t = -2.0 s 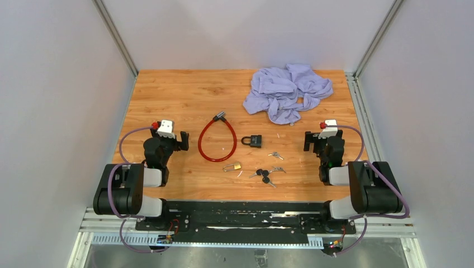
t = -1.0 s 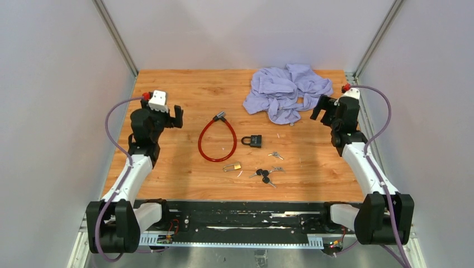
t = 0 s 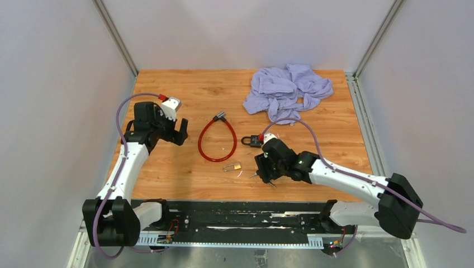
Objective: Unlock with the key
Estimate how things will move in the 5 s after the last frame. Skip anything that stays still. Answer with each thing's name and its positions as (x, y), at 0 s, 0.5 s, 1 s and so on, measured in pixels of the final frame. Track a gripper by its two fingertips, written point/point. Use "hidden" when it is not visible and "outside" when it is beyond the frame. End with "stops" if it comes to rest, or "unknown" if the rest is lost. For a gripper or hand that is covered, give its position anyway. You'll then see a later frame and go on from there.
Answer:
black-headed keys on ring: (263, 176) (263, 176) (262, 176) (259, 175) (249, 168) (235, 158) (230, 157) (226, 155) (223, 154) (221, 149) (223, 157)
robot's left gripper: (169, 127)/(187, 135) (170, 130)/(188, 138) (173, 134)/(190, 143) (178, 136)/(194, 147) (198, 147)/(207, 164) (209, 141)/(214, 163) (212, 136)/(216, 162) (216, 140)/(219, 156) (215, 144)/(217, 154) (213, 142)/(213, 142) (216, 145)/(216, 145)
robot's right gripper: (261, 175)/(271, 169) (260, 177)/(266, 173) (259, 175)/(264, 172) (259, 174)/(259, 174) (249, 163)/(249, 163) (235, 152)/(235, 152) (230, 155)/(231, 155) (227, 154)/(227, 153) (225, 152)/(225, 151) (224, 151)/(225, 150) (223, 150)/(230, 143)

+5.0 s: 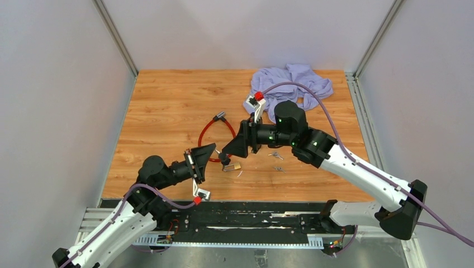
black-headed keys on ring: (224, 158) (225, 162) (217, 152) (224, 169) (221, 174) (221, 176) (222, 177) (221, 178) (224, 175) (228, 179) (228, 179)
robot's left gripper: (216, 145)/(216, 145) (217, 146)/(217, 146) (211, 139)/(211, 139) (208, 163)/(208, 163) (207, 173)/(207, 173) (208, 175)/(208, 175) (208, 176)/(208, 176) (208, 176)/(208, 176) (209, 160)/(209, 179) (215, 162)/(216, 177) (218, 169)/(218, 175)
robot's right gripper: (222, 150)/(230, 143) (221, 162)/(224, 157) (227, 154)/(233, 146) (233, 155)/(237, 145) (221, 163)/(222, 157) (218, 174)/(218, 169) (219, 175)/(219, 172) (218, 175)/(218, 174) (221, 171)/(221, 171) (224, 173)/(224, 172) (225, 173)/(225, 173)

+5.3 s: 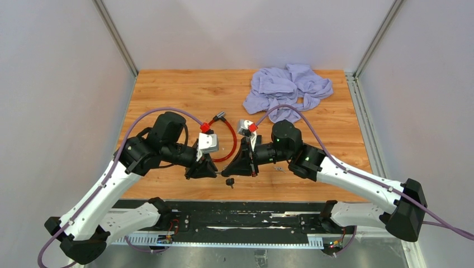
black-headed keys on ring: (227, 178) (227, 177) (228, 173) (244, 161) (283, 151) (293, 155) (295, 156) (294, 155) (294, 155) (289, 154) (282, 153)
black padlock: (252, 141) (252, 141) (252, 141) hidden (252, 141) (252, 141) (252, 141) (252, 142) (250, 143) (238, 134) (226, 145)
robot's left gripper: (217, 172)/(217, 175) (217, 173)/(217, 173) (218, 172)/(218, 172) (218, 148)/(223, 168) (237, 126)/(242, 144) (251, 127)/(253, 146) (255, 129)/(256, 146) (253, 137)/(254, 150) (252, 140)/(253, 150) (238, 123)/(238, 136) (225, 143)/(223, 157)
robot's right gripper: (224, 172)/(224, 171) (222, 171)/(222, 169) (223, 169)/(223, 167) (237, 151)/(237, 151) (284, 143)/(285, 143) (296, 150)/(297, 150) (296, 149)/(296, 149) (295, 148)/(295, 148) (295, 148)/(295, 148) (291, 147)/(291, 147) (281, 146)/(281, 146)

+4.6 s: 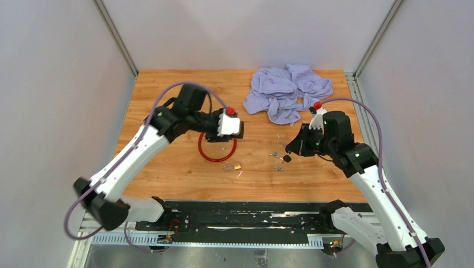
black padlock: (234, 130) (223, 150) (230, 141) hidden (231, 149) (234, 149) stops
robot's left gripper: (234, 124)/(233, 138) (225, 141)/(224, 155) (229, 134)/(227, 149) (221, 149)/(221, 160) (228, 147)/(228, 158) (234, 145)/(233, 155) (230, 141)/(227, 159) (225, 137)/(218, 155) (226, 132)/(216, 149) (230, 143)/(218, 156) (233, 146)/(222, 156)

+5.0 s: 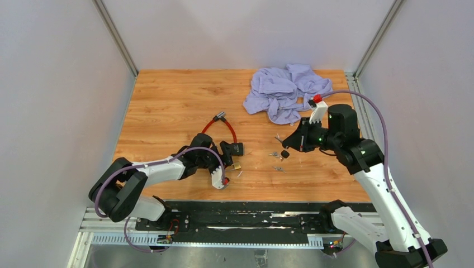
robot's left gripper: (233, 147)/(223, 156) (228, 150)/(228, 151) (230, 147)/(224, 153) (231, 149)/(226, 154) (231, 147)/(231, 148) (228, 130)/(228, 130) (207, 146)/(207, 146) (207, 141)/(207, 142) (217, 137)/(203, 145) (219, 137)/(207, 142) (219, 136)/(208, 141)

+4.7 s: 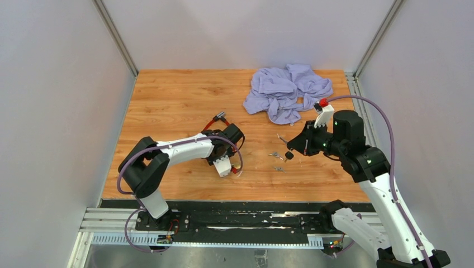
black-headed keys on ring: (289, 150) (289, 150) (289, 152) (289, 152) (290, 153) (290, 153) (290, 153) (289, 153) (288, 150) (271, 161) (266, 166)
robot's left gripper: (218, 136)/(206, 142) (217, 136)/(206, 142) (213, 138)/(209, 141) (220, 130)/(220, 131) (213, 143)/(213, 144) (220, 141)/(211, 150) (218, 145)/(212, 152) (216, 145)/(212, 149) (212, 123)/(212, 128) (217, 154)/(215, 161) (222, 165)/(218, 173)
robot's right gripper: (289, 143)/(290, 143) (289, 143)/(290, 143) (289, 144)/(290, 144) (290, 145)/(290, 145) (290, 146)/(290, 146) (289, 146)/(290, 146) (290, 146)/(290, 146) (290, 146)/(290, 146) (289, 143)/(289, 143) (268, 150)/(268, 150) (264, 160)/(264, 159)

